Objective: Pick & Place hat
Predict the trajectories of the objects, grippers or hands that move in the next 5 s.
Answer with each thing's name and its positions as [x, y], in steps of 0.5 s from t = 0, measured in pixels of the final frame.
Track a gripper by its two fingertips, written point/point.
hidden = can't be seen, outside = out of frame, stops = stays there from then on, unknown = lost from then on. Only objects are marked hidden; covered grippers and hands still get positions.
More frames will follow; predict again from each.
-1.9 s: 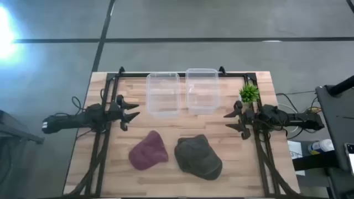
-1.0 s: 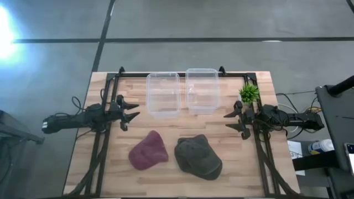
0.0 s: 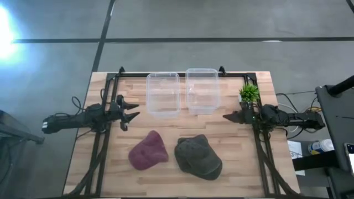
dark gray cap: [197, 155] [197, 155] [197, 155] [194, 153] [191, 151] [187, 146] [182, 135] [180, 123] [186, 112] [191, 101] [207, 86]
dark gray-green cap: [199, 158] [199, 158] [199, 158] [195, 156] [192, 154] [188, 150] [182, 139] [178, 134] [176, 137] stops
robot's left gripper: [139, 106]/[140, 112] [139, 106]/[140, 112] [139, 106]/[140, 112] [139, 106]/[140, 112] [139, 106]/[140, 112] [139, 106]/[140, 112] [139, 106]/[140, 112] [139, 106]/[140, 112] [139, 106]/[140, 112] [138, 104]/[137, 108] [131, 100]/[129, 102]
robot's right gripper: [225, 116]/[223, 117] [218, 126]/[220, 126] [222, 145]/[225, 137] [222, 171]/[219, 164] [209, 169]/[208, 162] [199, 160]/[199, 153] [192, 138]/[192, 137] [190, 133]/[190, 133] [199, 122]/[199, 122] [207, 106]/[207, 106] [217, 90]/[217, 90]

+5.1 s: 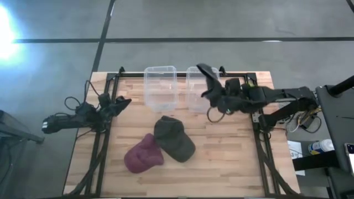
dark gray cap: [211, 83] [210, 88] [205, 96] [202, 95] [202, 93] [202, 93] [202, 93] hidden hidden [202, 93] hidden
dark gray-green cap: [174, 139] [174, 139] [174, 139] [174, 139] [174, 139] [173, 137] [177, 126] [191, 104] [203, 88] [208, 83] [203, 87]
robot's left gripper: [131, 100]/[128, 103] [132, 104]/[128, 107] [134, 105]/[130, 107] [144, 115]/[143, 118] [156, 128]/[155, 134] [161, 133]/[160, 139] [167, 137]/[166, 143] [177, 127]/[177, 133] [163, 109]/[164, 117] [156, 113]/[158, 119] [141, 130]/[143, 136]
robot's right gripper: [220, 89]/[220, 89] [217, 88]/[217, 88] [203, 96]/[209, 93] [201, 137]/[208, 135] [193, 157]/[198, 159] [184, 153]/[188, 155] [181, 142]/[183, 143] [189, 132]/[189, 132] [219, 87]/[219, 87] [210, 90]/[210, 90] [196, 93]/[200, 91]

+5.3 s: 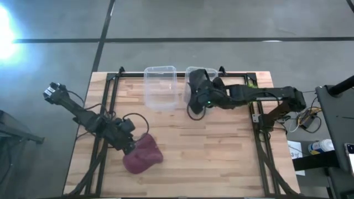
maroon cap: [143, 154] [143, 154] [145, 152] [151, 148] [157, 143] [158, 141] [156, 122] [154, 94] [160, 90] stops
robot's left gripper: [134, 136]/[136, 141] [129, 158]/[132, 161] [118, 175]/[123, 177] [131, 167]/[135, 169] [144, 149]/[147, 150] [148, 146]/[149, 147] [149, 136]/[149, 136] [141, 92]/[141, 92] [156, 84]/[157, 84] [154, 81]/[159, 84] [150, 100]/[151, 106]
robot's right gripper: [193, 95]/[200, 88] [179, 124]/[184, 117] [164, 141]/[168, 135] [160, 147]/[164, 142] [161, 154]/[165, 149] [159, 154]/[162, 149] [170, 129]/[175, 122] [191, 108]/[197, 102] [194, 114]/[200, 109] [198, 111]/[204, 105] [211, 112]/[215, 106]

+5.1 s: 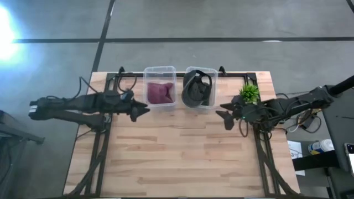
robot's left gripper: [147, 104]/[149, 108] [143, 114]/[141, 120] [136, 114]/[133, 120] [139, 117]/[137, 123] stops
robot's right gripper: [215, 112]/[219, 106] [220, 117]/[220, 111] [231, 122]/[228, 115] [230, 123]/[228, 114] [224, 125]/[223, 117] [225, 124]/[224, 115] [229, 110]/[229, 102] stops

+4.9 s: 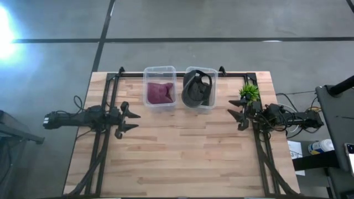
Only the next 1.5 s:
robot's right gripper: [228, 109]/[228, 102] [224, 122]/[224, 114] [225, 126]/[223, 118] [225, 126]/[223, 118]

